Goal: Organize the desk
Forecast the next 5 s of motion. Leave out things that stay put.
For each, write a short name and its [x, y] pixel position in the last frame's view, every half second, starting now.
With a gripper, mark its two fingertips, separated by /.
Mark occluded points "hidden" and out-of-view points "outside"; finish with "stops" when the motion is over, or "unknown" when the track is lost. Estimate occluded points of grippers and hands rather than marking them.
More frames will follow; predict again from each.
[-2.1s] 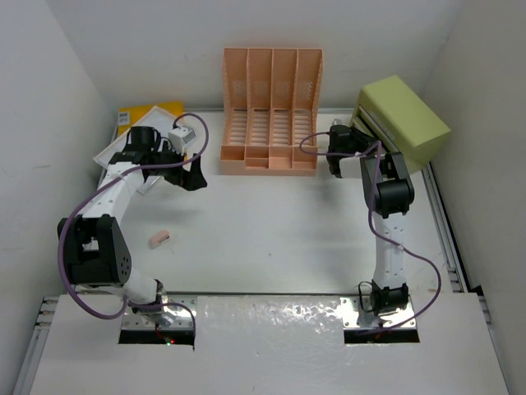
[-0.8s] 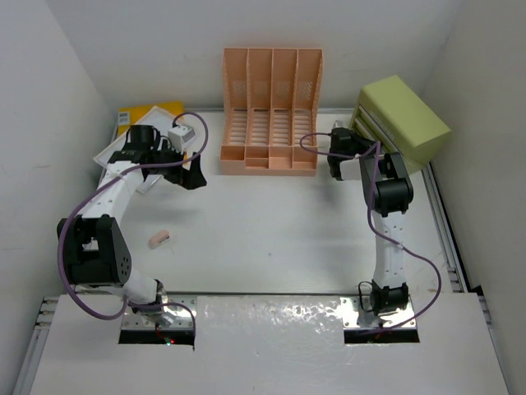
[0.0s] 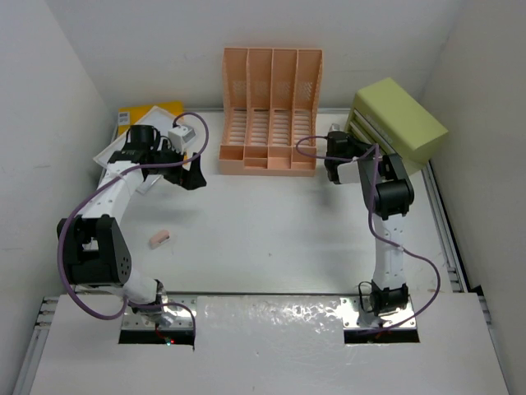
small pink stapler: [159, 239] [159, 239] [159, 239] [159, 239] [159, 239] hidden [161, 237] [187, 211] [210, 187] stops
green drawer: [374, 149] [370, 151] [365, 155] stops
robot's left gripper: [187, 172]/[206, 183] [186, 172]/[206, 183] [186, 172]/[206, 183] [186, 171]/[205, 183] [142, 176]/[167, 189] [140, 228]/[156, 249] [156, 242]/[160, 246] [176, 197]/[180, 201] [211, 192]/[213, 198] [212, 196]/[213, 203] [212, 197]/[213, 204]
robot's right gripper: [374, 150]/[375, 149] [363, 156]/[364, 154] [356, 160]/[357, 159] [349, 168]/[350, 167] [343, 169]/[365, 160] [337, 178]/[363, 169] [333, 177]/[360, 168] [289, 180]/[310, 166] [227, 195]/[234, 174] [214, 203]/[218, 185] [212, 198]/[214, 185]

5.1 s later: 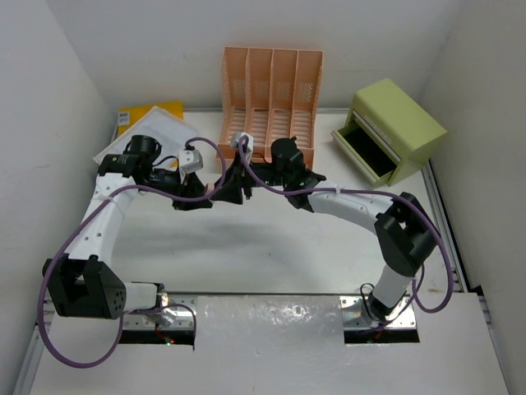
robot's left gripper: [212, 197]/[213, 204] [210, 187]/[214, 211] [198, 176]/[211, 198] [192, 176]/[209, 196] [191, 176]/[208, 195] [192, 177]/[208, 196] [192, 177]/[208, 196] [191, 179]/[208, 197] [189, 179]/[207, 197] [180, 175]/[200, 191] [145, 156]/[169, 168]
robot's right gripper: [211, 197]/[213, 187] [210, 198]/[211, 192] [295, 152]/[301, 148] [360, 146]/[366, 142] [366, 151]/[374, 146] [364, 149]/[373, 143] [342, 158]/[343, 157] [352, 159]/[352, 159] [367, 151]/[368, 151] [368, 152]/[369, 151] [365, 133]/[372, 131]

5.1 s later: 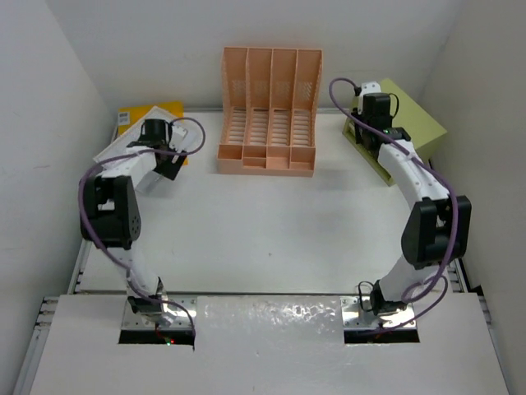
white document pouch: [146, 148] [146, 147] [147, 144] [155, 159] [162, 174] [166, 189] [164, 198] [183, 196] [268, 78] [308, 74] [300, 75]
robot's left gripper: [146, 163]/[168, 175] [132, 169]/[152, 182] [143, 176]/[144, 176] [153, 167]/[154, 167] [163, 192]/[164, 192] [169, 213]/[170, 214] [175, 219]/[177, 221] [140, 172]/[165, 189] [135, 162]/[162, 174] [133, 161]/[160, 172] [134, 166]/[161, 175]
robot's right gripper: [362, 133]/[370, 132] [338, 152]/[346, 150] [338, 150]/[347, 148] [310, 159]/[318, 157] [226, 174]/[240, 174] [182, 184]/[196, 191] [185, 195]/[186, 195] [192, 184]/[193, 184] [281, 81]/[282, 81] [314, 88]/[315, 87] [311, 86]/[312, 86]

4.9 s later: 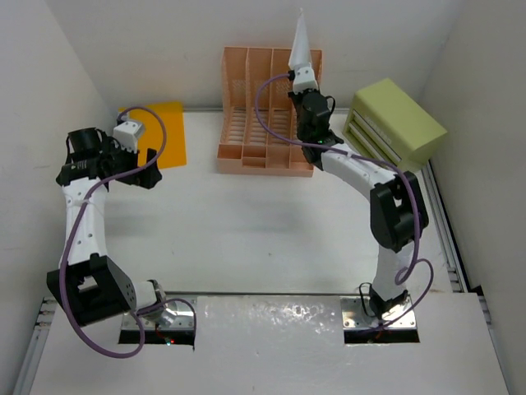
white document pouch: [302, 74] [296, 78] [300, 93] stops
robot's left gripper: [134, 167]/[161, 176] [134, 168]/[161, 177] [133, 174]/[160, 181] [133, 164]/[160, 167] [120, 170]/[137, 170] [125, 175]/[136, 182] [122, 165]/[132, 172] [118, 165]/[127, 171] [122, 161]/[127, 166] [128, 152]/[133, 156] [132, 139]/[145, 146]
robot's right gripper: [311, 85]/[312, 85] [302, 90]/[303, 90] [302, 108]/[305, 107] [289, 103]/[314, 95] [284, 141]/[306, 133] [277, 145]/[299, 136] [269, 147]/[291, 136] stops

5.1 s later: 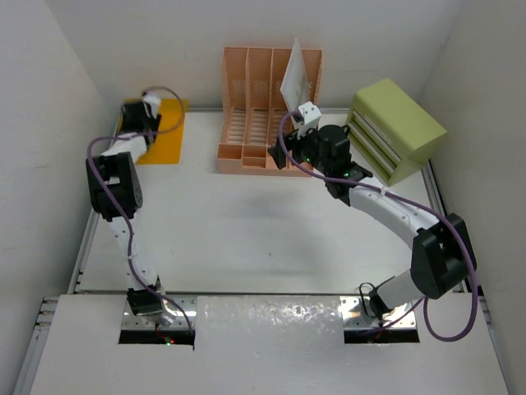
yellow folder: [150, 132] [150, 132] [155, 132] [164, 136] [166, 137] [166, 137] [166, 137] [166, 137] [166, 137] [166, 137] [161, 133]
robot's left gripper: [128, 129]/[144, 133] [110, 145]/[133, 134] [120, 152]/[140, 138] [140, 162]/[151, 156] [127, 124]/[153, 136] [144, 164]/[151, 174] [148, 169]/[154, 178] [150, 173]/[155, 181] [147, 171]/[151, 177] [145, 163]/[151, 172] [149, 165]/[149, 166]
robot's right gripper: [268, 149]/[290, 137] [270, 154]/[291, 141] [270, 158]/[291, 146] [268, 165]/[289, 152] [268, 169]/[288, 155] [274, 178]/[294, 164] [275, 176]/[295, 162] [276, 174]/[297, 160] stops

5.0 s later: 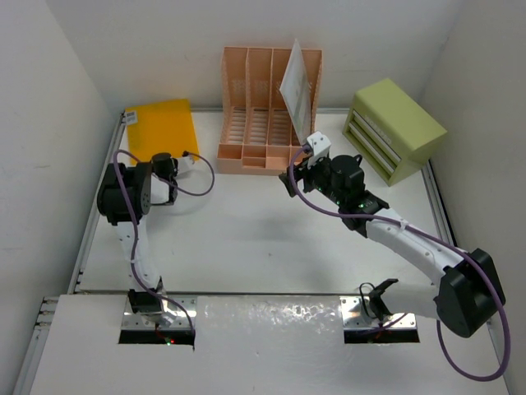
yellow folder: [161, 133] [159, 136] [163, 153] [159, 162] [157, 177] [156, 177] [168, 187] [179, 176] [186, 151] [233, 86] [257, 68]
robot's left gripper: [149, 165]/[149, 166] [138, 157]/[139, 158] [131, 163]/[132, 164] [121, 158]/[122, 159] [122, 168]/[122, 169] [127, 169]/[128, 171] [117, 136]/[134, 167] [36, 91]/[86, 102] [34, 114]/[79, 115] [48, 124]/[89, 125] [59, 132]/[97, 134]
robot's right gripper: [279, 175]/[301, 160] [276, 183]/[296, 167] [246, 206]/[256, 180] [210, 192]/[218, 165] [186, 185]/[193, 158] [175, 189]/[174, 181] [185, 188]/[186, 187] [192, 176]/[192, 175] [198, 158]/[199, 157] [234, 100]/[235, 99] [278, 74]/[279, 73]

